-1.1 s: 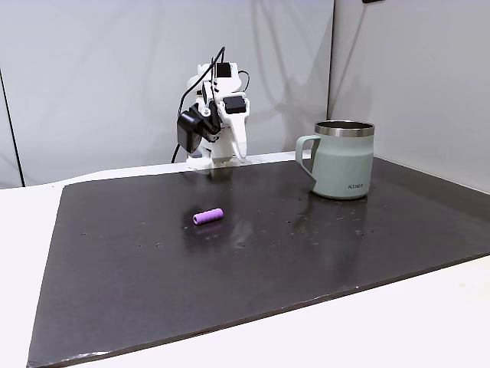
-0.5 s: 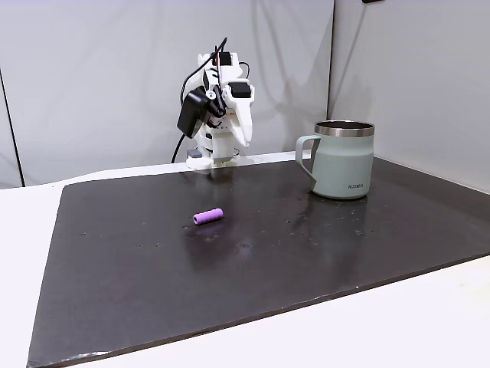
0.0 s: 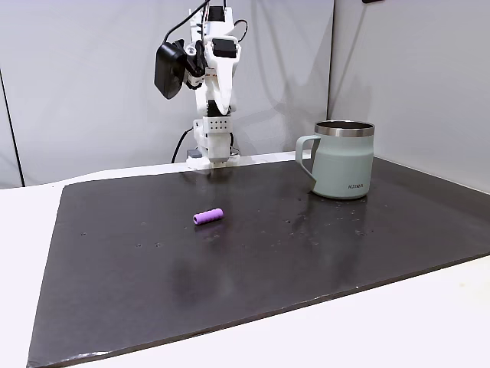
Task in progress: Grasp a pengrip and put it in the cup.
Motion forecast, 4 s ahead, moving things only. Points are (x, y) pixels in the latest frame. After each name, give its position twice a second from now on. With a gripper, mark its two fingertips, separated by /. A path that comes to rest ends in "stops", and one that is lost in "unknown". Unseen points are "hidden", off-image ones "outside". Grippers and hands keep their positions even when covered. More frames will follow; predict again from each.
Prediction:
purple pen grip: (208, 216) (208, 216) (208, 216) (207, 216) (207, 216) (208, 207) (228, 155) (287, 76) (333, 83)
white robot gripper: (226, 110)/(224, 114) (230, 127)/(217, 137) (217, 185)/(207, 181) (212, 198)/(205, 194) (206, 212)/(203, 206) (204, 215)/(203, 208) (225, 161)/(222, 155) (287, 77)/(281, 77) (334, 84)/(326, 85)

